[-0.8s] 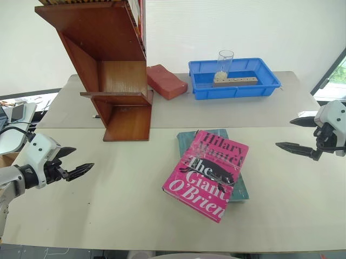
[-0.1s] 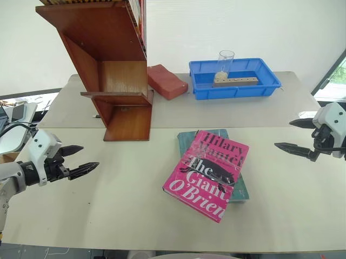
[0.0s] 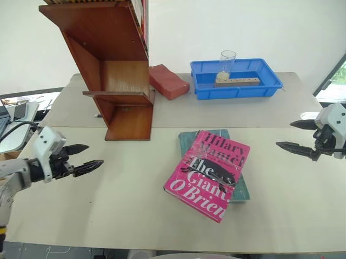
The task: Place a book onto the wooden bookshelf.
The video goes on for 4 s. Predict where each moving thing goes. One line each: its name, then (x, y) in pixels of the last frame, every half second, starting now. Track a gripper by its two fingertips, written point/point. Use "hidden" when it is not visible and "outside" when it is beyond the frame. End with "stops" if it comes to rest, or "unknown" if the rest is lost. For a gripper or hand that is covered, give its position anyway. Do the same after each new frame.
pink hardcover book: (207, 174) (207, 174) (200, 172) (194, 171) (187, 145) (191, 62) (148, 74) (134, 83) (130, 85)
left gripper: (89, 146)/(104, 161) (152, 149)/(161, 158) (162, 149)/(167, 156) (172, 149)/(173, 155) (177, 127)/(174, 133) (179, 53)/(176, 64) (144, 68)/(143, 77) (131, 78)/(132, 86) (125, 80)/(130, 89)
right gripper: (290, 124)/(276, 143) (269, 159)/(271, 159) (251, 155)/(252, 156) (232, 152)/(233, 153) (237, 143)/(238, 144) (252, 114)/(253, 115) (241, 96)/(241, 97) (235, 91)/(235, 93) (231, 90)/(232, 91)

